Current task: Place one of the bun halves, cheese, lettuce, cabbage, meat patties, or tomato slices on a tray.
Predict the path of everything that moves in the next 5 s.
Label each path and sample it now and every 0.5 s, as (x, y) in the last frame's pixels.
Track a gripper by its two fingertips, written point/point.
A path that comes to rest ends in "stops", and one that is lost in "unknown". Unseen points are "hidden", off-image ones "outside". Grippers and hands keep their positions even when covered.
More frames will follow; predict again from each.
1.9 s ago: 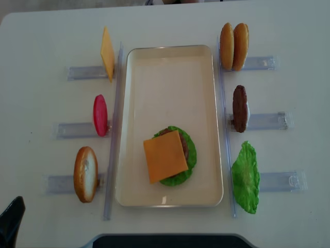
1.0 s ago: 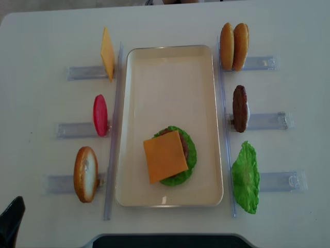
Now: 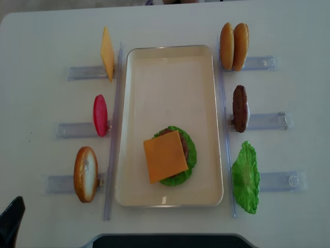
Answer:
right black gripper: outside outside outside outside (321, 46)/(329, 45) (305, 40)/(329, 40) (297, 30)/(329, 29) (280, 31)/(313, 30) (250, 30)/(283, 28) (218, 27)/(251, 25) (208, 37)/(239, 34)

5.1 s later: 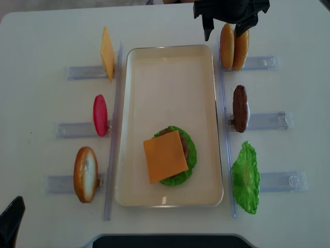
sesame top bun half: (227, 46) (227, 46) (227, 46) (227, 46) (227, 46) (226, 45) (226, 41) (228, 28) (229, 15) (232, 5) (237, 20)
right black gripper: (207, 41)/(238, 37) (212, 39)/(243, 36) (210, 47)/(240, 44) (208, 44)/(237, 41) (213, 43)/(235, 40) (218, 43)/(234, 40) (222, 38)/(233, 36) (223, 25)/(235, 22) (224, 11)/(236, 9) (227, 3)/(240, 2) (232, 16)/(246, 14)

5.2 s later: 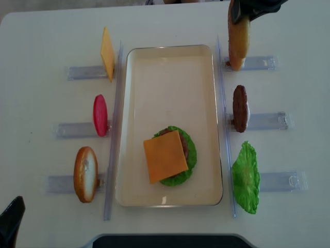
sesame top bun half: (239, 28) (251, 73) (268, 108) (265, 106) (258, 101) (255, 107) (224, 114) (194, 121) (177, 134) (164, 143) (160, 142)
right black gripper: (235, 22)/(249, 20) (247, 72)/(262, 73) (263, 111)/(280, 116) (259, 113)/(277, 119) (253, 107)/(272, 112) (253, 106)/(270, 110) (226, 111)/(240, 115) (199, 116)/(210, 119) (180, 128)/(191, 131) (168, 135)/(178, 138) (163, 134)/(174, 137)

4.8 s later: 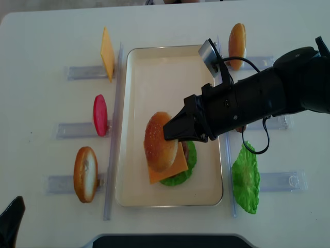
sesame top bun half: (161, 142) (158, 143) (159, 150) (158, 153) (157, 148) (160, 148) (161, 149) (162, 151) (165, 152) (168, 154) (169, 154)
right black gripper: (164, 134)/(175, 137) (161, 135)/(172, 138) (162, 140)/(172, 143) (162, 143)/(172, 146) (160, 138)/(170, 141) (163, 139)/(173, 142) (164, 140)/(175, 143) (165, 142)/(178, 145) (168, 142)/(181, 143) (172, 141)/(185, 142) (193, 122)/(206, 123)

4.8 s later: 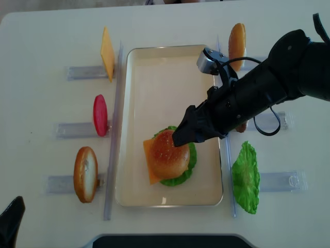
right black gripper: (174, 141)/(187, 141) (215, 102)/(227, 104) (255, 63)/(266, 67) outside outside outside outside outside outside outside outside

